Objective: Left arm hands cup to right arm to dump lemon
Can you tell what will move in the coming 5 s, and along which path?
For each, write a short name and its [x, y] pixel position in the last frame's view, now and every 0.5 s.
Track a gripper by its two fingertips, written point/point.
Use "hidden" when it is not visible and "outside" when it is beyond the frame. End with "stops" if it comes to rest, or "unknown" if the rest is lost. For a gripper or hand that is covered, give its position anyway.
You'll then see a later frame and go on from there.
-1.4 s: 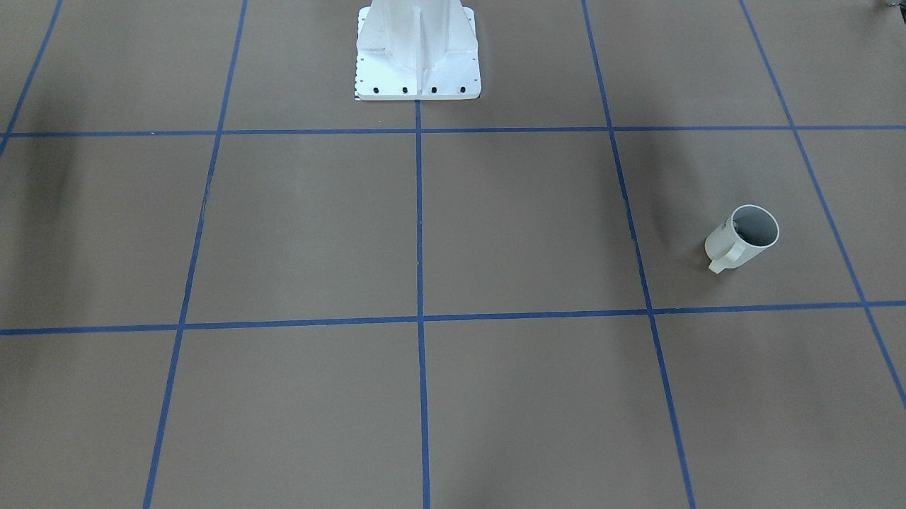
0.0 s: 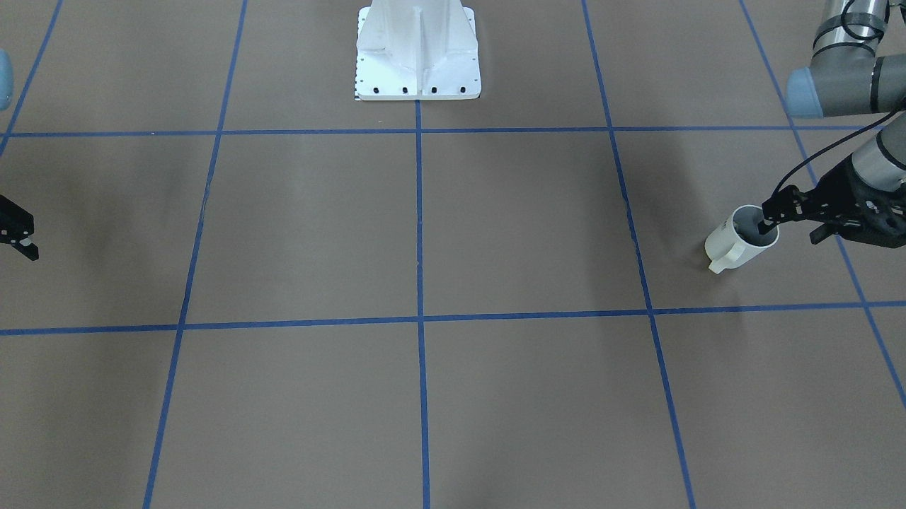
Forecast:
white HOME mug: [742, 238] [741, 239] [741, 241] [711, 259] [670, 283] [613, 293] [532, 284] [483, 272] [449, 257] [415, 243] [398, 230]
robot's left gripper: [810, 240]/[762, 230] [792, 245]/[756, 239] [770, 241]/[768, 241] [768, 244]/[765, 243] [722, 274]/[720, 275] [627, 268]/[626, 270] [543, 256]/[542, 258] [516, 256]/[514, 258] [486, 246]/[484, 248] [441, 219]/[439, 220] [421, 206]/[419, 208]
robot's right gripper: [35, 257]/outside [36, 257]/outside [36, 256]/outside [52, 270]/outside [101, 301]/[28, 343] [220, 309]/[157, 355] [340, 274]/[288, 320] [407, 237]/[355, 272] [421, 221]/[369, 255] stops

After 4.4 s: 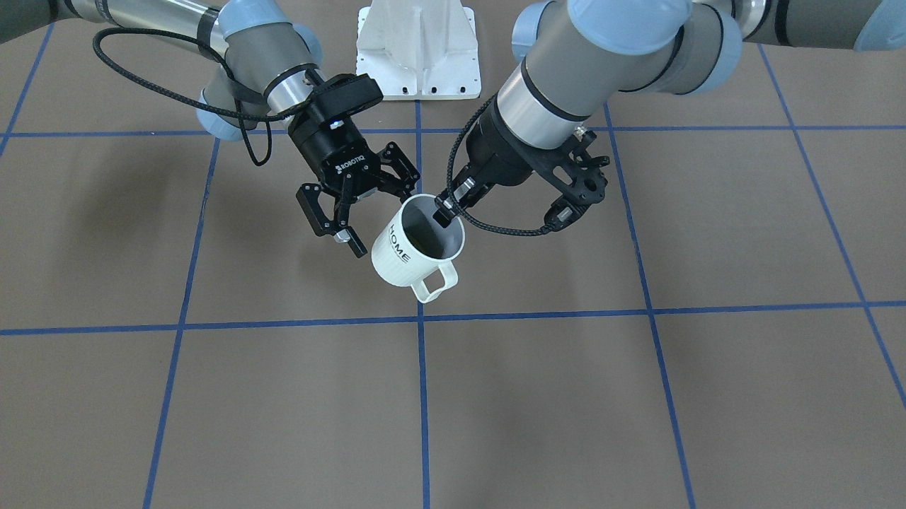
white HOME mug: [418, 245] [398, 230] [394, 227] [393, 224] [391, 222] [390, 221] [381, 223] [350, 232] [320, 241] [227, 229] [125, 208]
lemon slices: hidden hidden hidden hidden hidden hidden hidden hidden [313, 245] [227, 234] [129, 215]
robot's left gripper: [444, 221]/[442, 223] [422, 207]/[421, 209] [420, 205]/[418, 206] [418, 203]/[416, 205] [415, 200]/[413, 201] [413, 197]/[410, 199] [437, 184]/[400, 204] [542, 203]/[495, 226] [635, 253]/[589, 267] [744, 287]/[691, 285] [843, 283]/[785, 269]
robot's right gripper: [419, 223]/[366, 255] [419, 223]/[365, 254] [416, 225]/[362, 256] [415, 227]/[359, 257] [414, 228]/[358, 257] [414, 228]/[361, 257] [411, 231]/[360, 258] [401, 234]/[349, 260] [350, 251]/[291, 277] [272, 244]/[205, 271] [181, 224]/[110, 247]

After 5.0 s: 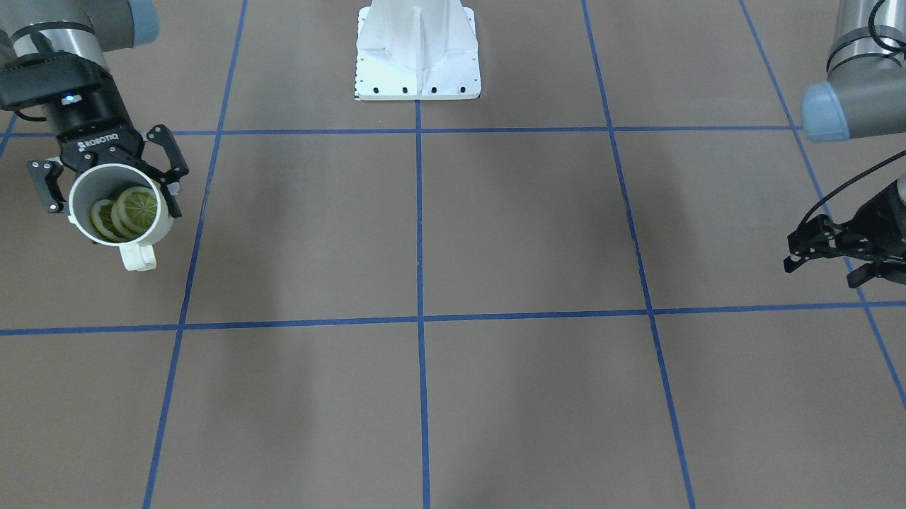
white HOME mug: [120, 206] [52, 185] hidden hidden hidden hidden hidden hidden hidden hidden hidden
lemon slices: [125, 213] [54, 192] hidden hidden hidden hidden hidden hidden hidden hidden hidden
robot's left gripper: [844, 283]/[786, 269] [862, 278]/[803, 262] [872, 272]/[813, 254] [872, 269]/[813, 251] [871, 259]/[810, 241] [870, 253]/[809, 235] stops
robot's right gripper: [176, 222]/[105, 246] [62, 192]/outside outside outside outside outside outside outside outside outside outside

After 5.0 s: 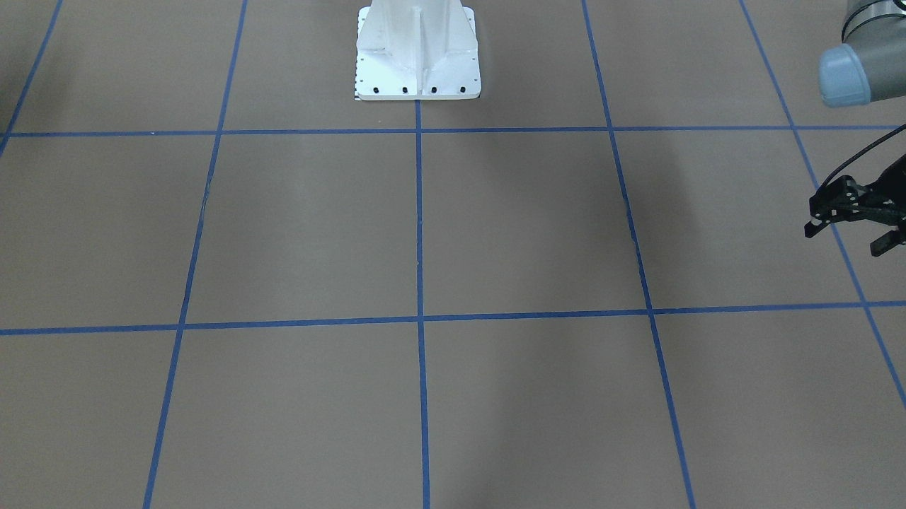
white HOME mug: hidden hidden hidden hidden hidden [269, 317] [298, 312] [350, 303] [402, 294] [426, 285] [436, 275]
robot's left gripper: [869, 252]/[808, 234] [870, 248]/[810, 231] [871, 244]/[812, 228] [871, 242]/[812, 227] [865, 245]/[806, 232] [817, 253]/[762, 248] [719, 247]/[667, 250] [638, 229]/[585, 236] [576, 225]/[525, 235] [521, 222]/[472, 234] [507, 224]/[456, 237]
robot's right gripper: outside outside outside outside [130, 303]/[72, 336] [269, 319]/[211, 347] [329, 312]/[271, 338] [369, 305]/[317, 331] [420, 304]/[367, 326] [453, 294]/[401, 314] [456, 286]/[404, 305]

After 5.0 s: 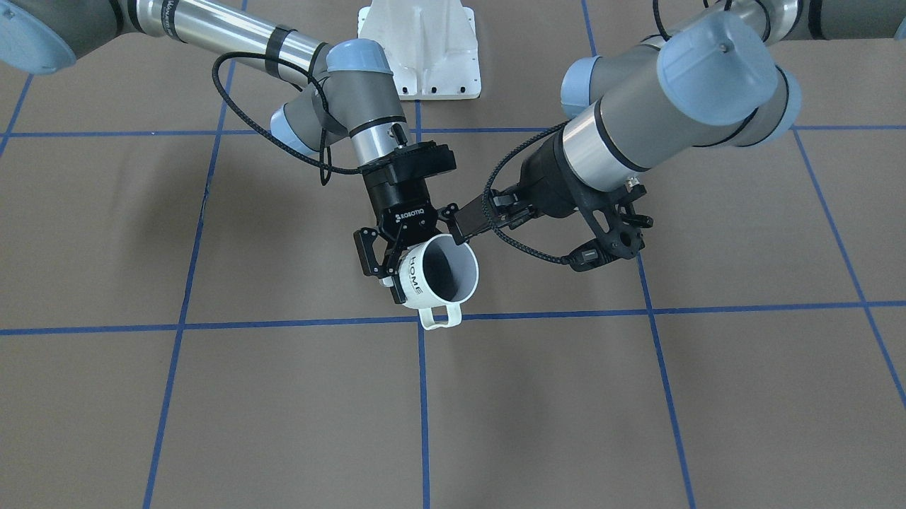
white HOME mug: [436, 274] [440, 258] [442, 250] [443, 245] [441, 247] [439, 249] stops
robot's left gripper: [507, 224]/[457, 237] [500, 232]/[457, 244] [493, 236]/[458, 246] [488, 238]/[457, 247] [478, 236]/[454, 242] [473, 236]/[456, 241] [472, 236]/[457, 240] [466, 237]/[463, 238] stops
robot's right gripper: [456, 286]/[404, 305] [459, 271]/[407, 291] [463, 258]/[412, 278] [462, 258]/[411, 278] [459, 260]/[408, 279] [458, 260]/[408, 279] [457, 261]/[406, 280] [456, 260]/[405, 279] [452, 256]/[396, 277] [450, 247]/[393, 268] [440, 213]/[386, 233]

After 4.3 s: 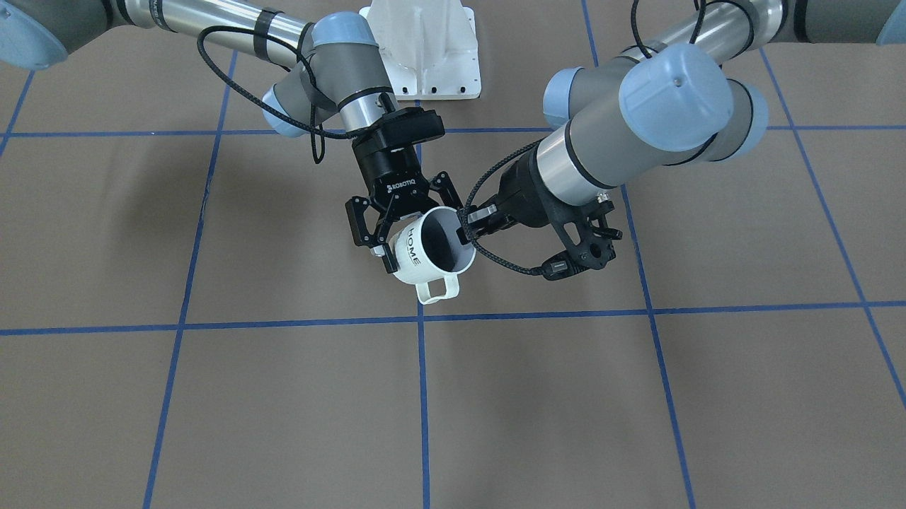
white HOME mug: [432, 249] [433, 250] [435, 252] [456, 261] [505, 280] [582, 278] [673, 267] [717, 259] [740, 253] stops
robot's left gripper: [465, 238]/[462, 238] [465, 239]/[463, 240] [466, 240]/[463, 240] [477, 246]/[475, 247] [529, 268]/[527, 268] [612, 277]/[610, 278] [706, 261]/[704, 261] [758, 249]/[757, 249] [770, 246]/[768, 246] [789, 246]/[765, 244] [902, 236]/[843, 227]
robot's right gripper: [452, 253]/[396, 274] [443, 228]/[387, 249] [441, 187]/[387, 205] [432, 175]/[373, 194] [388, 235]/[323, 257] [291, 303]/[217, 325] [211, 339]/[137, 363] [101, 359]/[24, 378] outside outside outside

